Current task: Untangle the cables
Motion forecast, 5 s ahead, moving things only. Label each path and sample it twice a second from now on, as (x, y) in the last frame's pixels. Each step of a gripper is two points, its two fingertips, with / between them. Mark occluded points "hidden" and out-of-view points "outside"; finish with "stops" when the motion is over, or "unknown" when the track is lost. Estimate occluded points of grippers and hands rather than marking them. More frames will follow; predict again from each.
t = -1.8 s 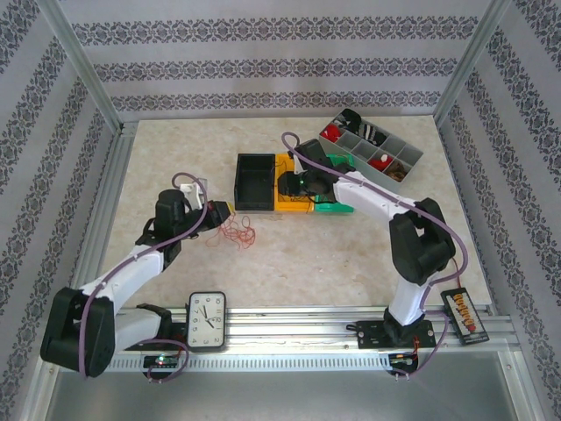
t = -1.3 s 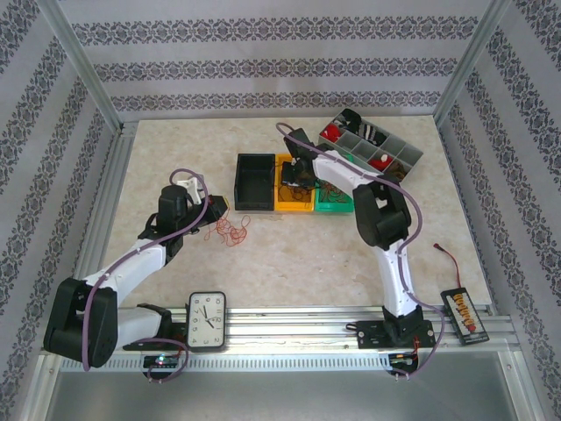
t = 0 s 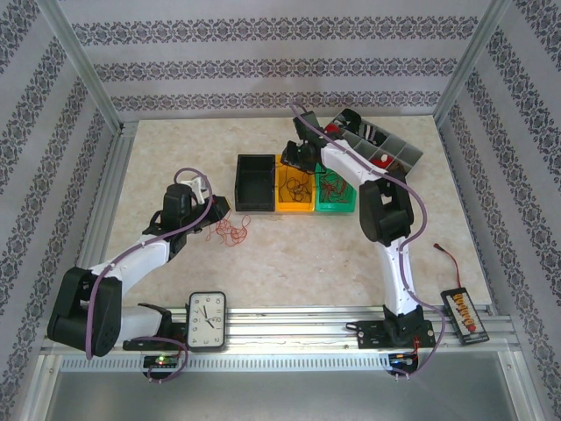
orange cable: (230, 231) (230, 231) (230, 231) (230, 231) (230, 231) (233, 230) (233, 231) (231, 233) (241, 228) (252, 228) (264, 229)
robot's left gripper: (228, 202)/(229, 202) (228, 202)/(229, 202) (229, 204)/(230, 204) (230, 202)/(231, 202) (233, 203)/(233, 203) (234, 200)/(235, 200) (230, 205)/(231, 204) (225, 213)/(225, 212) (211, 216)/(211, 215) (200, 223)/(201, 222) (180, 223)/(181, 222)
robot's right gripper: (285, 161)/(292, 164) (283, 163)/(289, 166) (290, 171)/(290, 171) (300, 155)/(300, 155) (300, 166)/(301, 166) (296, 166)/(307, 167) (262, 211)/(271, 209) (242, 227)/(248, 224) (276, 229)/(276, 229) (343, 213)/(343, 213) (413, 228)/(413, 229)

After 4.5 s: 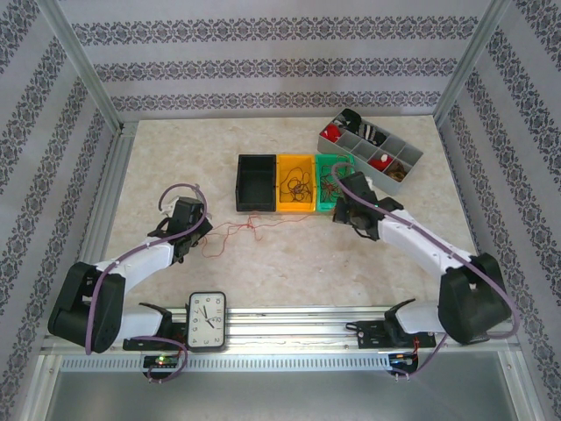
orange cable: (252, 228) (265, 229) (259, 231) (230, 236) (204, 240) (202, 239) (202, 238) (202, 238) (200, 239) (196, 231) (195, 223)
robot's left gripper: (199, 223)/(200, 223) (179, 222)/(180, 221) (153, 210)/(154, 210) (204, 208)/(205, 208) (197, 203)/(219, 192) (170, 218)/(196, 207) (178, 234)/(198, 223) (180, 231)/(194, 221) (183, 226)/(184, 226) (181, 195)/(182, 195) (184, 197)/(185, 197)
robot's right gripper: (347, 211)/(347, 211) (414, 229)/(414, 229) (432, 236)/(432, 236) (372, 213)/(374, 214) (295, 214)/(298, 213) (292, 214)/(296, 213) (293, 216)/(297, 215) (293, 217)/(297, 215) (296, 214)/(300, 213) (249, 221)/(257, 216) (215, 232)/(224, 224)

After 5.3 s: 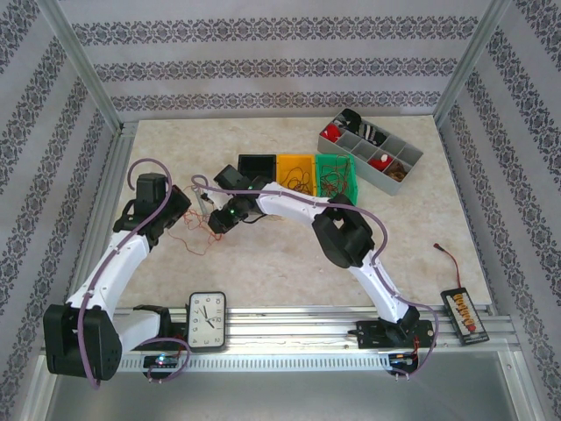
orange cable: (196, 225) (216, 226) (235, 227) (254, 229) (253, 228) (258, 220) (263, 218) (267, 220) (270, 212) (271, 203) (273, 193)
robot's left gripper: (184, 200)/(184, 199) (196, 209)/(212, 196) (234, 227)/(254, 226) (230, 242)/(245, 242) (232, 239)/(233, 239) (243, 205)/(244, 205) (260, 202)/(260, 202) (259, 194)/(260, 194) (257, 140)/(257, 140) (264, 129)/(264, 129) (262, 119)/(263, 119)
robot's right gripper: (213, 228)/(214, 228) (266, 198)/(267, 198) (291, 202)/(291, 202) (295, 196)/(296, 196) (300, 194)/(300, 194) (344, 187)/(345, 187) (311, 185)/(322, 187) (290, 189)/(300, 190) (329, 183)/(340, 188) (331, 188)/(341, 192) (331, 190)/(341, 195)

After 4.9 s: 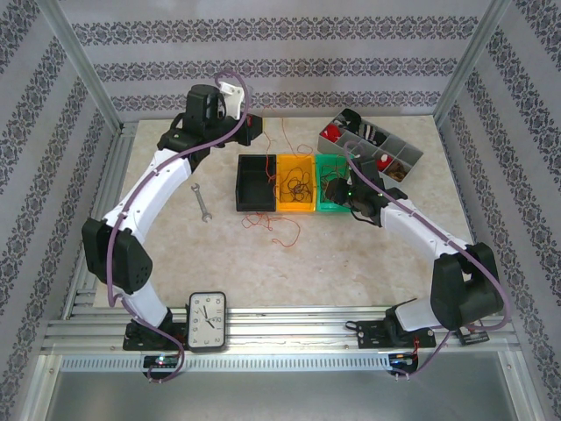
orange cable: (273, 193) (270, 194) (267, 196) (264, 197) (264, 202) (264, 206) (264, 207) (261, 203) (261, 203) (259, 197) (253, 171)
robot's left gripper: (262, 122)/(262, 122) (254, 108)/(255, 108) (248, 108)/(248, 108) (244, 143)/(245, 143) (252, 174)/(252, 174) (255, 158)/(255, 158) (245, 159)/(259, 160) (202, 131)/(225, 126) (183, 157)/(205, 149) (179, 162)/(199, 151) (185, 189)/(202, 176)
robot's right gripper: (331, 190)/(341, 194) (330, 191)/(341, 195) (329, 193)/(339, 197) (329, 193)/(339, 197) (325, 193)/(336, 197) (320, 197)/(331, 200) (310, 201)/(321, 203) (265, 228)/(277, 223) (259, 230)/(268, 225) (262, 207)/(262, 207) (249, 136)/(250, 136)

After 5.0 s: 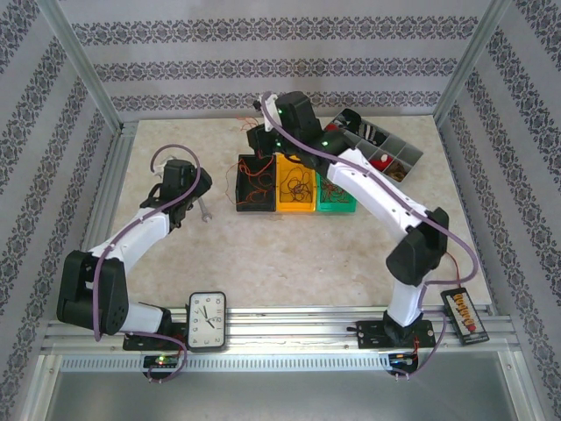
orange cable: (253, 171) (252, 180) (252, 182) (253, 183) (253, 182) (252, 179) (256, 183) stops
robot's left gripper: (185, 189)/(201, 176) (197, 191)/(212, 179) (214, 190)/(227, 179) (221, 189)/(232, 179) (226, 179)/(226, 179) (251, 157)/(251, 157) (244, 177)/(245, 177) (248, 171)/(249, 171) (253, 177)/(254, 176) (246, 160)/(260, 158) (177, 164)/(210, 157)
robot's right gripper: (249, 136)/(250, 136) (252, 169)/(256, 169) (260, 161)/(271, 160) (277, 174)/(288, 173) (278, 173)/(289, 173) (279, 176)/(290, 175) (291, 181)/(302, 180) (291, 179)/(302, 180) (299, 183)/(310, 183) (302, 180)/(314, 181) (374, 181)/(393, 187)

